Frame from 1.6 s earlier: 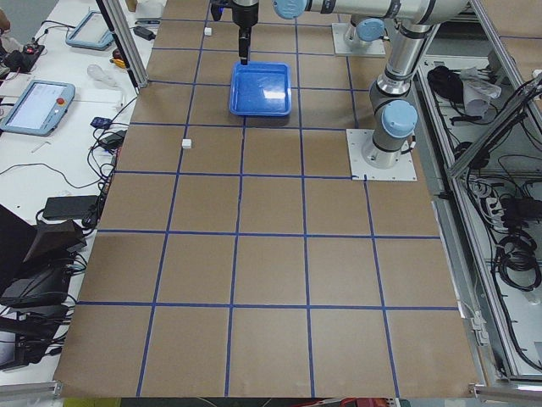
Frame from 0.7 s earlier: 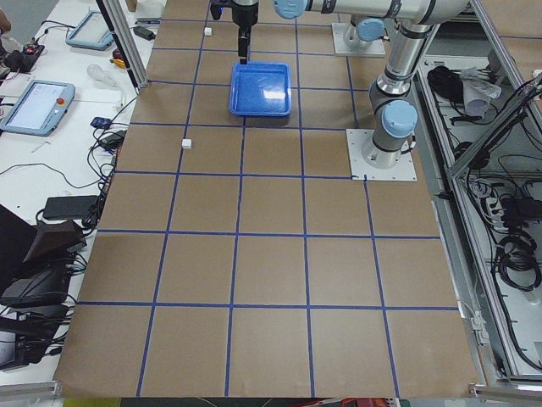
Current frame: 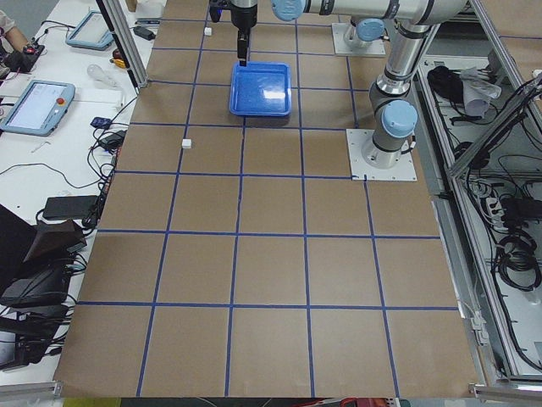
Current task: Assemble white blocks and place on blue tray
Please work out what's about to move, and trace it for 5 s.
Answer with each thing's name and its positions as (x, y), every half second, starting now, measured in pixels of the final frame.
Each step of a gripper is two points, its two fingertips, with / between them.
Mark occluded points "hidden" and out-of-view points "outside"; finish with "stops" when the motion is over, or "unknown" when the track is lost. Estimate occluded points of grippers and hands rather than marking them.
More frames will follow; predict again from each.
robot's left gripper: (243, 67)/(245, 50) (239, 72)/(241, 54) (237, 72)/(239, 55) (237, 74)/(239, 56) (228, 86)/(231, 68) (203, 102)/(208, 85) (198, 126)/(202, 109) (195, 139)/(198, 121) (186, 146)/(188, 128) stops
robot's right gripper: outside outside outside outside outside outside outside (232, 3)/outside (225, 6)/(211, 2) (220, 14)/(205, 10) (217, 19)/(201, 16)

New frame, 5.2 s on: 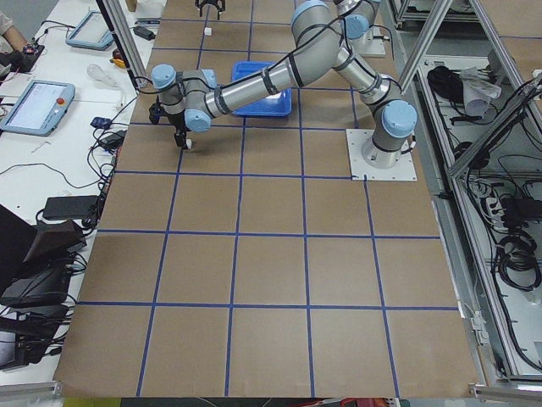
small white block: (186, 143) (186, 143) (186, 143) (199, 130) (215, 113) (234, 98) (254, 89) (263, 91) (268, 93) stops
robot's left gripper: (186, 149)/(188, 133) (186, 152)/(189, 136) (187, 151)/(189, 139) (189, 148)/(190, 142) (198, 126)/(199, 120) (237, 102)/(238, 96) (258, 95)/(259, 89) (266, 95)/(267, 90) stops
robot's right gripper: (217, 21)/(201, 18) (219, 24)/(202, 22) (220, 24)/(203, 22) (218, 23)/(201, 21) (217, 23)/(201, 21) (217, 23)/(201, 21) (217, 23)/(201, 21) (217, 25)/(200, 23) (218, 26)/(201, 25) (219, 30)/(203, 29) (219, 31)/(203, 30)

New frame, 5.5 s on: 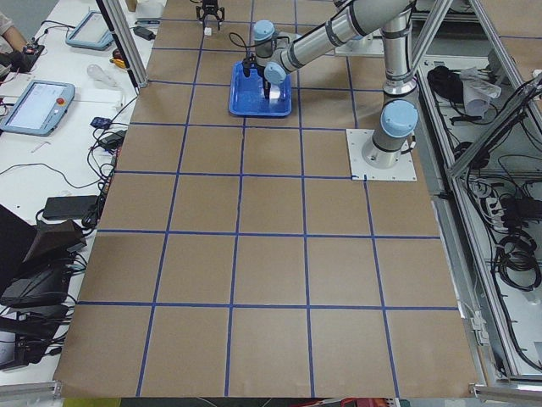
small white block: (207, 31) (208, 31) (210, 31) (217, 32) (225, 33) hidden hidden hidden hidden hidden hidden
robot's right gripper: (217, 31)/(204, 30) (212, 31)/(206, 30) (213, 30)/(207, 29) (213, 23)/(206, 23) (226, 31)/(219, 31) (249, 40)/(242, 40) (261, 58)/(254, 58) (267, 69)/(260, 69) (269, 79)/(262, 79) (269, 85)/(262, 85) (270, 86)/(263, 86)

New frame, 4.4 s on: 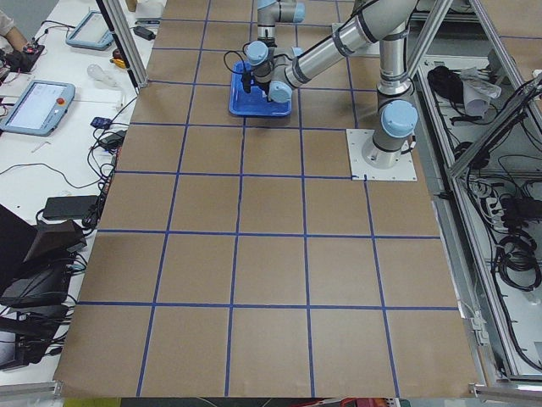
robot's right gripper: (269, 84)/(262, 84) (270, 86)/(263, 86) (270, 86)/(263, 86) (271, 87)/(264, 87) (271, 87)/(264, 87) (272, 87)/(264, 87) (273, 87)/(263, 87) (274, 84)/(259, 84) (268, 73)/(251, 68) (260, 58)/(247, 50) (250, 27)/(243, 18)

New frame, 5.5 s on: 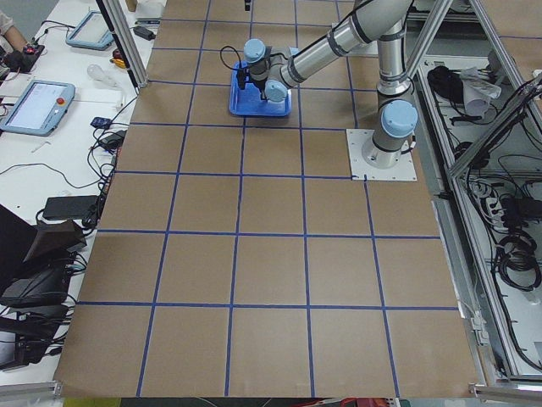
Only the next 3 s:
robot's left gripper: (265, 97)/(265, 97) (264, 96)/(264, 96) (257, 96)/(257, 96) (254, 92)/(254, 92) (258, 81)/(259, 79) (254, 73)/(256, 58) (255, 62)/(257, 46)
robot's right gripper: (247, 12)/(246, 2) outside outside stops

